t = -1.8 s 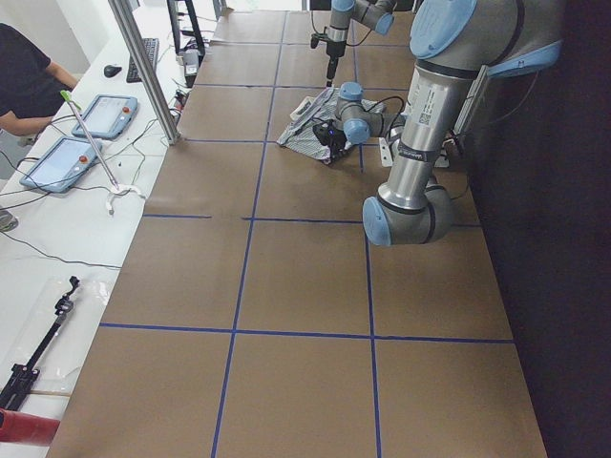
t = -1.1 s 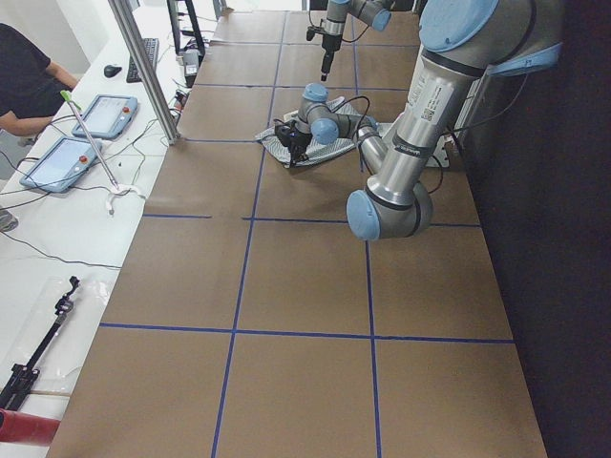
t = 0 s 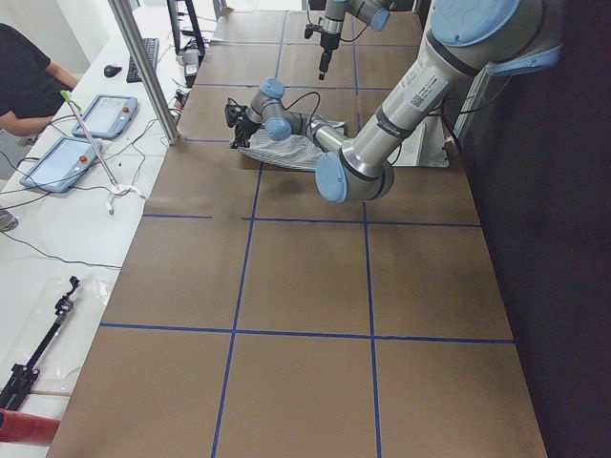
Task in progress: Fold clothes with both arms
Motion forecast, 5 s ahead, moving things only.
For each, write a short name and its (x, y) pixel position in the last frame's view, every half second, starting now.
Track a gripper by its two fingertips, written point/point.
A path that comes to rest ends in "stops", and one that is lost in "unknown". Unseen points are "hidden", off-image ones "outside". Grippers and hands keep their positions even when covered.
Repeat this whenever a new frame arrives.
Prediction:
striped shirt: (292, 143) (285, 145) (281, 146) stops
robot's left gripper: (235, 149)/(235, 148) (226, 155)/(226, 154) (224, 158)/(224, 157) (221, 147)/(219, 131) (244, 140)/(243, 120) (258, 138)/(257, 118) (261, 139)/(260, 119) (262, 138)/(262, 118) stops
robot's right gripper: (321, 81)/(325, 74) (322, 81)/(325, 74) (322, 81)/(325, 74) (320, 85)/(323, 78) (314, 102)/(316, 92) (313, 124)/(313, 111) (321, 135)/(320, 120) (324, 135)/(323, 120) (323, 133)/(322, 118) (322, 131)/(320, 115) (320, 125)/(318, 109)

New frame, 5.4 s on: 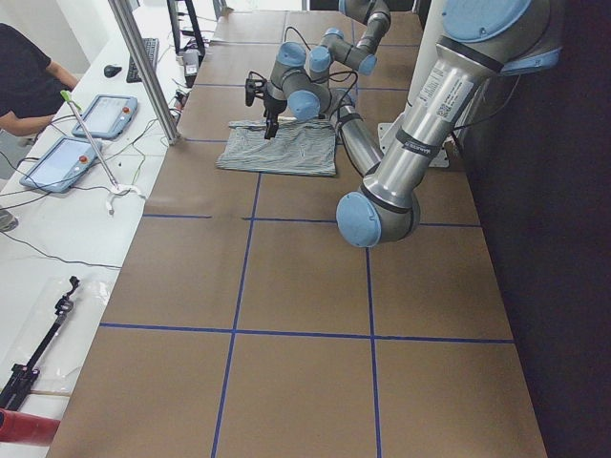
robot's right gripper: (322, 118)/(320, 103) (320, 116)/(317, 101) (309, 126)/(306, 110) (308, 128)/(304, 112) (306, 126)/(302, 110) (306, 112)/(302, 96) (297, 107)/(294, 91) (279, 125)/(276, 109) (275, 128)/(272, 111) (276, 127)/(272, 110) (268, 109)/(265, 92)

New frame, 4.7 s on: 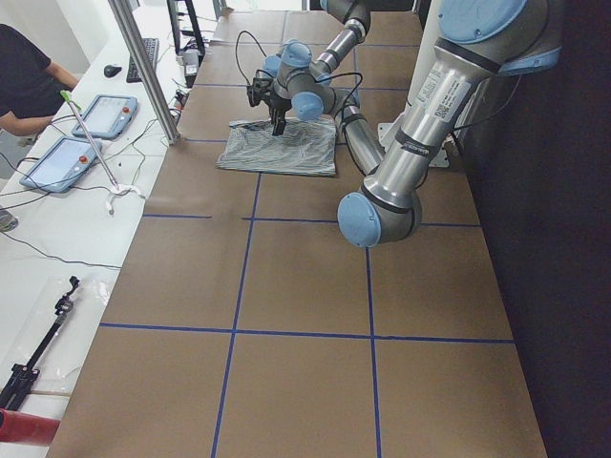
robot's left gripper: (275, 135)/(274, 114) (275, 135)/(275, 114) (272, 135)/(272, 114) (263, 148)/(266, 128) (261, 151)/(265, 131) (261, 151)/(265, 131) (262, 152)/(265, 132) (262, 151)/(265, 130) (262, 150)/(265, 130) (266, 150)/(267, 129) (305, 156)/(298, 138)
robot's right gripper: (275, 124)/(271, 108) (267, 98)/(263, 82) (258, 102)/(255, 86) (263, 122)/(260, 106) (268, 127)/(264, 111) (268, 127)/(265, 111) (268, 128)/(264, 111) (265, 120)/(262, 104) (258, 98)/(254, 83) (257, 95)/(253, 81) (269, 88)/(269, 77)

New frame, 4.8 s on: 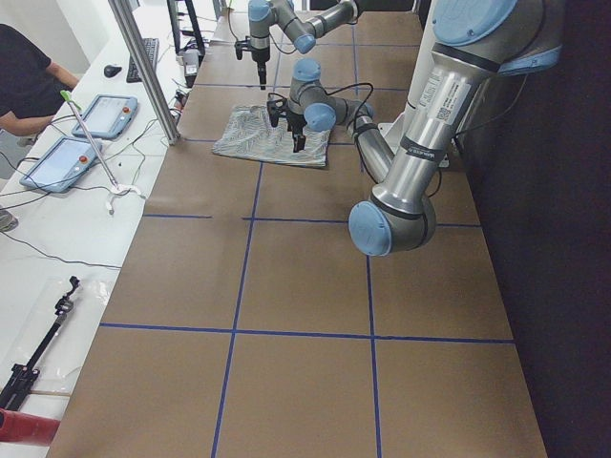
robot's left gripper: (293, 152)/(288, 132) (314, 163)/(306, 147) (319, 169)/(311, 153) (323, 169)/(316, 155) (322, 169)/(316, 158) (320, 165)/(318, 162) (320, 158)/(320, 157) (322, 153)/(322, 153) stops
robot's right gripper: (263, 92)/(262, 79) (274, 85)/(276, 75) (274, 85)/(276, 75) (274, 85)/(276, 75) (274, 84)/(276, 75) (274, 84)/(276, 74) (274, 84)/(277, 75) (290, 96)/(298, 88) (313, 116)/(327, 108) (325, 127)/(340, 119) (323, 128)/(338, 120)

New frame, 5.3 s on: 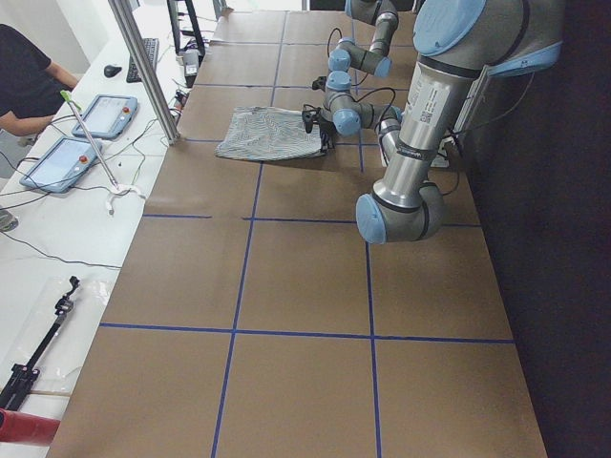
striped shirt: (274, 135) (274, 135) (274, 135) (275, 135) (279, 136) (286, 137) (293, 139) (295, 141) (295, 144) stops
robot's left gripper: (323, 152)/(323, 152) (324, 152)/(323, 152) (324, 152)/(324, 152) (324, 152)/(324, 152) (324, 152)/(323, 152) (324, 151)/(324, 150) (349, 146)/(349, 146) (367, 145)/(367, 145) (356, 149)/(355, 149) (334, 146)/(334, 146) (325, 148)/(325, 147)
robot's right gripper: (322, 128)/(337, 121) (319, 130)/(335, 123) (319, 132)/(335, 125) (321, 132)/(334, 126) (327, 129)/(328, 128) (328, 128)/(328, 128) (335, 125)/(336, 125) (347, 124)/(348, 124) (341, 123)/(342, 122) (324, 118)/(325, 118) (312, 124)/(313, 124)

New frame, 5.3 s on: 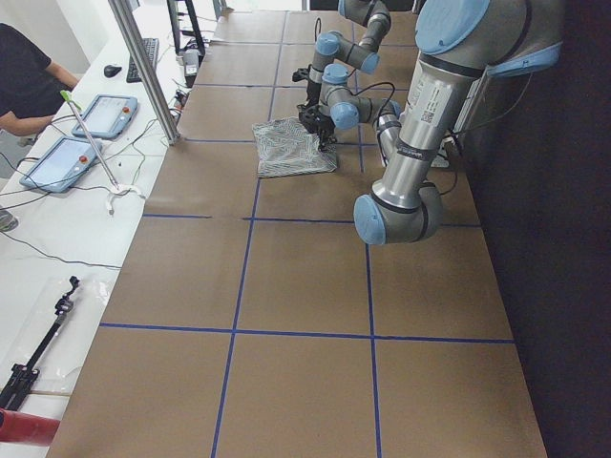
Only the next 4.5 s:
striped shirt: (294, 148) (285, 149) stops
robot's left gripper: (317, 148)/(317, 148) (270, 160)/(270, 159) (244, 175)/(237, 163) (241, 178)/(233, 159) (233, 185)/(227, 165) (232, 187)/(227, 168) (233, 188)/(227, 168) (233, 185)/(227, 165) (229, 184)/(224, 163) (208, 205)/(211, 182)
robot's right gripper: (304, 124)/(305, 123) (266, 131)/(267, 131) (234, 118)/(244, 113) (237, 117)/(247, 108) (261, 131)/(265, 116) (268, 137)/(266, 120) (264, 136)/(260, 118) (246, 118)/(241, 99) (234, 96)/(230, 79) (243, 48)/(241, 37)

